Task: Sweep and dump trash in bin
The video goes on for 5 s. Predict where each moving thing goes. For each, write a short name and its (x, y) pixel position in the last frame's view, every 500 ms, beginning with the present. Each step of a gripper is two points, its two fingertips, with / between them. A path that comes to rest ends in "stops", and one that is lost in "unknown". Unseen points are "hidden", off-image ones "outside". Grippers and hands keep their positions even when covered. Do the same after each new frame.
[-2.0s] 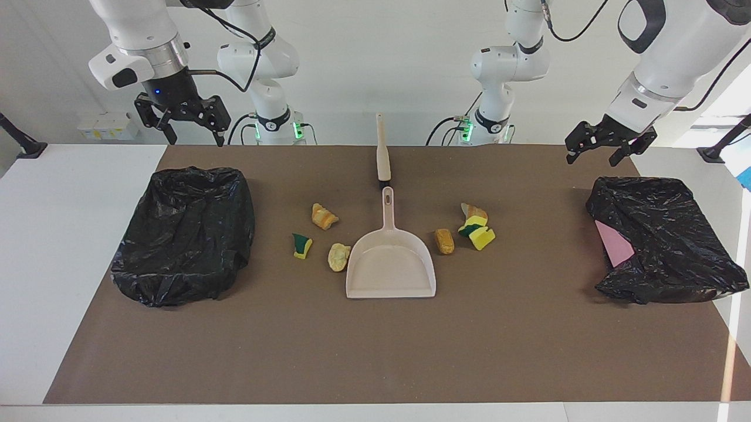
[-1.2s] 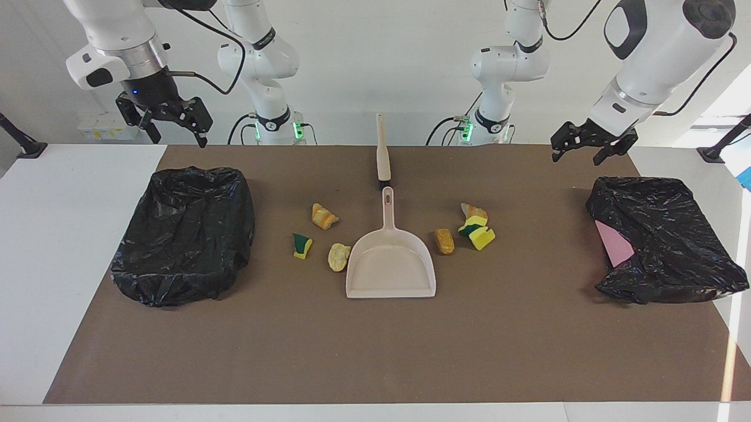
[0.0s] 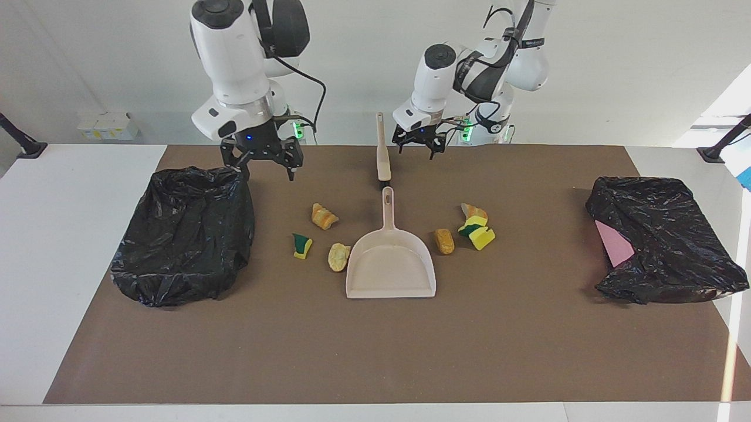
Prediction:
beige dustpan: (391, 256) (391, 256) (391, 256) (391, 256) (391, 256) (393, 256) (398, 255) (398, 252) (385, 241) (388, 233) (388, 230)
beige hand brush with black bristles: (383, 154) (383, 154) hidden hidden hidden (429, 168) (458, 181) (496, 195) (500, 200) (474, 206) (447, 214)
oval brown bread roll: (444, 241) (444, 241) (444, 241) (444, 241) (444, 241) (444, 241) (444, 241) (444, 241) (443, 241) (443, 241) (420, 242)
tan bread piece: (474, 213) (474, 213) (474, 213) (474, 213) (474, 213) (474, 213) (474, 213) (474, 213) (473, 213) (455, 214) (422, 215)
yellow-green sponge piece: (473, 224) (473, 224) (473, 224) (473, 224) (473, 224) (473, 224) (473, 224) (473, 224) (472, 224) (461, 228) (435, 228)
yellow-green sponge piece: (482, 238) (482, 238) (482, 238) (482, 238) (482, 238) (482, 238) (482, 238) (482, 238) (481, 238) (466, 242) (439, 251)
robot's left gripper: (400, 152)/(428, 158) (371, 132)/(397, 137) (369, 132)/(395, 137) (372, 142)/(388, 144) (390, 145)/(397, 145) (415, 150)/(422, 149) (440, 165)/(448, 163) (480, 180)/(487, 177) (482, 186)/(490, 184) (461, 190)/(468, 189) (428, 196)/(435, 197)
robot's right gripper: (251, 179)/(292, 179) (325, 203)/(362, 204) (363, 213)/(396, 213) (368, 216)/(399, 217) (370, 218)/(396, 219) (378, 219)/(390, 219) (377, 214)/(388, 212) (353, 226)/(361, 219) (343, 232)/(345, 223) (350, 228)/(351, 219) (351, 227)/(351, 218)

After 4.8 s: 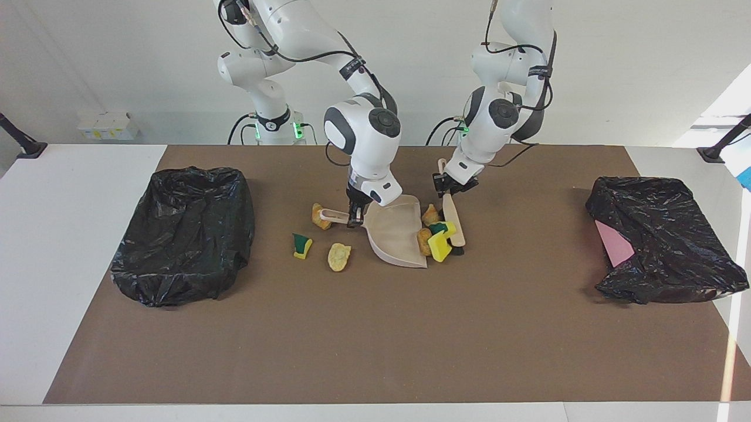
beige hand brush with black bristles: (452, 213) (438, 214) (453, 228) (487, 249) (510, 272) (501, 281) (480, 251) (435, 221) (460, 232) (447, 225) (428, 210)
oval brown bread roll: (425, 241) (411, 244) (402, 245) (402, 244) (402, 244) (401, 243) (399, 243) (396, 246) (394, 246) (391, 245) (388, 246)
tan bread piece: (431, 216) (405, 213) (390, 212) (390, 212) (390, 212) (388, 211) (388, 210) (387, 210) (385, 211) (381, 211) (379, 210)
yellow-green sponge piece: (442, 229) (421, 228) (409, 228) (410, 229) (409, 228) (408, 227) (406, 227) (393, 223) (392, 224) (388, 223) (379, 224)
yellow-green sponge piece: (439, 246) (440, 262) (457, 282) (474, 297) (477, 305) (472, 301) (448, 268) (410, 238) (423, 242) (423, 243) (406, 236)
robot's left gripper: (441, 196)/(448, 197) (412, 192)/(419, 193) (442, 209)/(450, 210) (477, 228)/(485, 229) (505, 244)/(514, 245) (500, 258)/(509, 261) (489, 228)/(497, 233) (441, 200)/(448, 205) (460, 210)/(468, 213) (447, 203)/(455, 205) (424, 189)/(432, 191)

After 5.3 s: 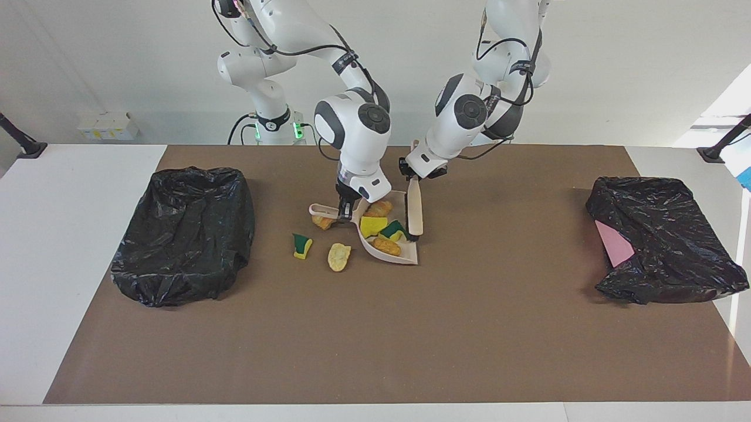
beige dustpan: (378, 226) (353, 221) (290, 211) (221, 198) (174, 201) (152, 202) (155, 198) (147, 198) (137, 194) (136, 190) (155, 196)
beige hand brush with black bristles: (414, 199) (444, 217) (472, 220) (434, 197) (417, 186) (411, 181) stops
oval brown bread roll: (386, 246) (362, 244) (299, 237) (227, 223) (181, 224) (166, 223) (195, 217) (211, 222) (205, 234) (204, 240) (204, 240)
tan bread piece: (378, 210) (352, 207) (294, 197) (230, 182) (185, 186) (166, 189) (189, 188) (210, 190) (210, 190) (210, 190) hidden
yellow-green sponge piece: (373, 225) (347, 224) (285, 216) (217, 202) (169, 204) (148, 205) (159, 200) (160, 199) (165, 198) (190, 201) hidden
yellow-green sponge piece: (393, 231) (371, 229) (310, 219) (243, 206) (197, 210) (178, 211) (188, 204) (188, 205) (187, 205) (186, 217) hidden
robot's left gripper: (408, 179)/(416, 180) (432, 197)/(440, 196) (458, 201)/(466, 199) (422, 179)/(429, 179) (404, 168)/(411, 168) (398, 171)/(423, 169) (425, 188)/(454, 187) (471, 204)/(503, 204) (527, 207)/(563, 208) (557, 177)/(596, 178) (562, 175)/(602, 177)
robot's right gripper: (341, 222)/(341, 214) (314, 224)/(314, 215) (243, 215)/(244, 205) (173, 199)/(176, 189) (99, 193)/(103, 183) (96, 200)/(99, 191) (109, 187)/(110, 179) (101, 186)/(102, 178) (85, 176)/(87, 166) (86, 173)/(87, 164) (100, 176)/(102, 167)

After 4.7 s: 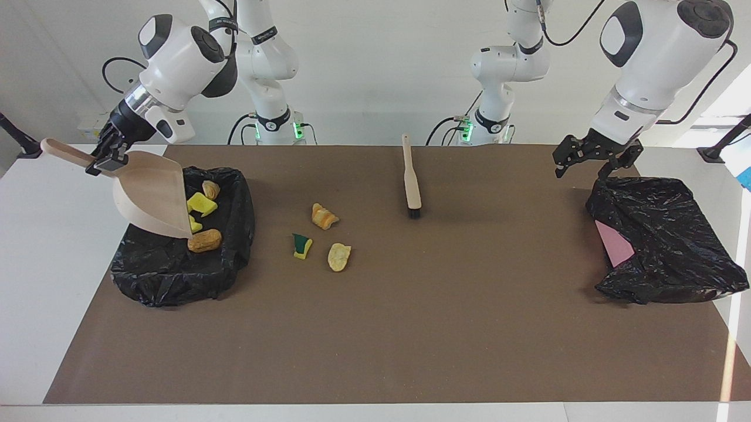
beige dustpan: (138, 190) (165, 200) (213, 225) (287, 250) (338, 268) (375, 283) (399, 283) (419, 278) stops
robot's left gripper: (560, 175)/(600, 176) (562, 175)/(601, 177) (562, 175)/(601, 176) (561, 175)/(601, 177) (559, 173)/(597, 175) (557, 171)/(595, 172) (555, 170)/(593, 172) (554, 170)/(593, 172) (551, 170)/(589, 173) (528, 191)/(566, 196) (473, 216)/(509, 222)
robot's right gripper: (90, 172)/(91, 163) (110, 181)/(114, 172) (158, 195)/(167, 189) (257, 205)/(270, 202) (328, 218)/(341, 217) (370, 234)/(382, 234) (405, 236)/(417, 236) (413, 235)/(424, 235) (408, 232)/(429, 232) (396, 192)/(430, 191) (388, 155)/(417, 152)

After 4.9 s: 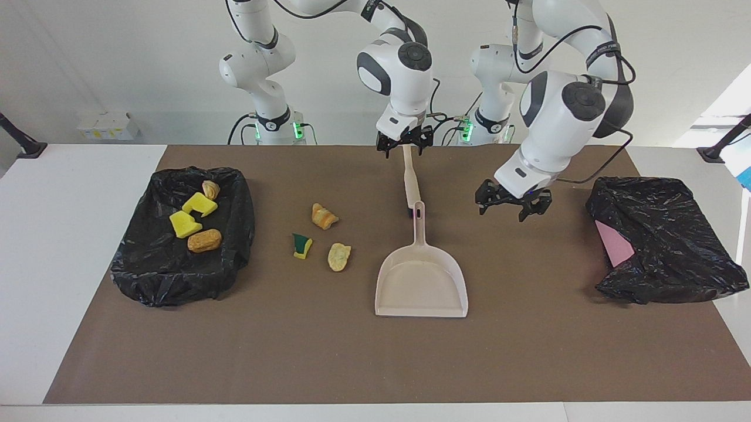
beige dustpan: (421, 273) (421, 273) (421, 273) (414, 276) (435, 280) (449, 276) (450, 262) (437, 248) (418, 236) (399, 230) (396, 228)
beige hand brush with black bristles: (411, 181) (411, 181) (411, 181) (411, 181) (410, 181) (400, 176) (358, 170) (322, 178) (302, 189) (314, 194) (343, 192)
golden croissant piece: (324, 217) (324, 217) (324, 217) (324, 217) (324, 217) (324, 217) (324, 217) (324, 217) (324, 217) (329, 218) (353, 220)
robot's left gripper: (484, 212)/(520, 218) (437, 224)/(471, 231) (405, 224)/(436, 230) (414, 229)/(425, 232) (435, 229)/(447, 232) (473, 223)/(485, 228) (494, 231)/(501, 241) (485, 232)/(488, 242) (462, 213)/(466, 223) (434, 202)/(439, 210) (435, 204)/(439, 213)
robot's right gripper: (388, 157)/(418, 154) (391, 158)/(418, 156) (395, 157)/(421, 155) (398, 157)/(418, 155) (402, 157)/(410, 156) (396, 152)/(404, 152) (357, 142)/(365, 143) (321, 150)/(329, 153) (311, 160)/(319, 163) (324, 165)/(331, 168) (350, 166)/(358, 168)

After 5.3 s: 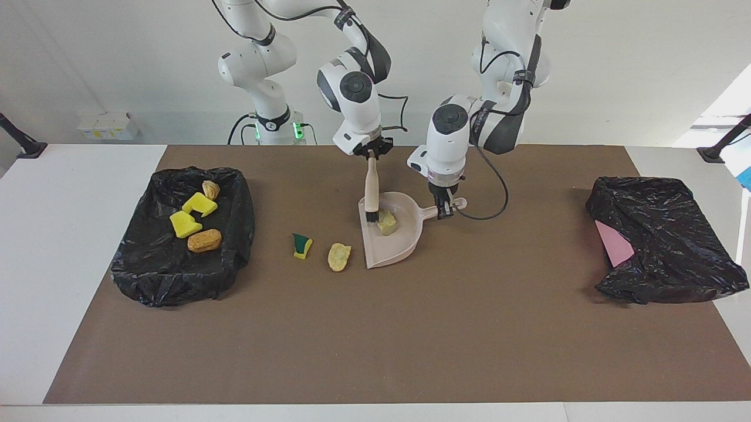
beige dustpan: (398, 229) (402, 233) (401, 236) (402, 235) (401, 233) (399, 233) (402, 237) (429, 244) (464, 243) (511, 229) (560, 224)
beige hand brush with black bristles: (372, 184) (356, 183) (299, 215) (283, 230) (307, 231) (346, 218) (368, 200) (364, 175) (382, 159) (401, 162) (402, 162)
golden croissant piece: (386, 223) (388, 226) (391, 230) (390, 229) (388, 227) (390, 222) (400, 220) (423, 229) (456, 227) (500, 213) (547, 207)
small green-yellow sponge piece: (302, 246) (302, 246) (302, 246) (302, 246) (325, 241) (360, 229) (386, 219) (406, 225) (437, 223) (480, 208) (527, 203)
pale yellow ridged food piece: (339, 257) (339, 257) (339, 257) (339, 257) (345, 257) (367, 255) (396, 253) (422, 264) (457, 265) (502, 250) (552, 244)
robot's left gripper: (438, 209)/(441, 218) (443, 213)/(447, 222) (443, 211)/(447, 219) (440, 204)/(446, 212) (438, 203)/(444, 211) (439, 204)/(443, 213) (439, 213)/(443, 221) (473, 225)/(477, 234) (510, 221)/(515, 231) (560, 211)/(566, 221) (613, 205)/(619, 216)
robot's right gripper: (368, 159)/(376, 158) (348, 156)/(357, 156) (291, 187)/(299, 187) (274, 199)/(283, 200) (301, 202)/(309, 202) (344, 190)/(352, 188) (352, 173)/(360, 171) (352, 146)/(360, 145) (380, 134)/(388, 134) (396, 142)/(403, 142) (396, 144)/(403, 144)

